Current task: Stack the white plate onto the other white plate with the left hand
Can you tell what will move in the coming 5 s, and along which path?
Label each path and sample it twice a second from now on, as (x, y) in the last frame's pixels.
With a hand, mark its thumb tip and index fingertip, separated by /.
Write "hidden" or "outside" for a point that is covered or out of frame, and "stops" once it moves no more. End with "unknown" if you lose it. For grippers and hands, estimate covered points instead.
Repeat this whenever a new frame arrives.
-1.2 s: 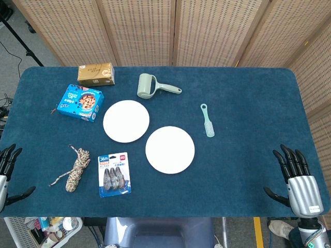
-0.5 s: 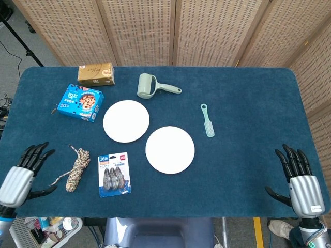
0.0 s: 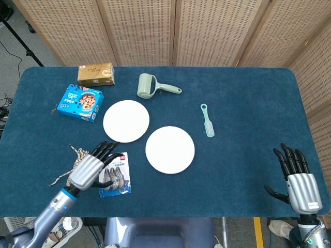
white plate: (170, 150) (170, 150) (171, 149) (172, 148) (172, 145) (168, 136) (154, 120) (136, 113) (117, 111) (118, 118) (120, 124)
left robot hand: (113, 182)/(123, 154) (142, 177)/(156, 153) (152, 171)/(164, 154) (158, 165)/(164, 159) (158, 158)/(162, 154) (155, 144)/(158, 140) (142, 127)/(144, 124) (123, 121)/(125, 118) (104, 118)/(105, 115) (105, 133)/(108, 121) (106, 145)/(111, 121)
right robot hand: (264, 186)/(274, 149) (267, 183)/(277, 146) (270, 181)/(281, 143) (271, 180)/(282, 143) (271, 181)/(282, 143) (270, 181)/(282, 144) stops

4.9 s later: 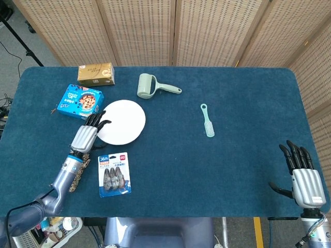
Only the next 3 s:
left robot hand: (106, 145)/(111, 122) (105, 151)/(111, 118) (115, 157)/(118, 123) (115, 151)/(125, 117) (118, 144)/(128, 112) (113, 147)/(123, 115) (102, 153)/(111, 120)

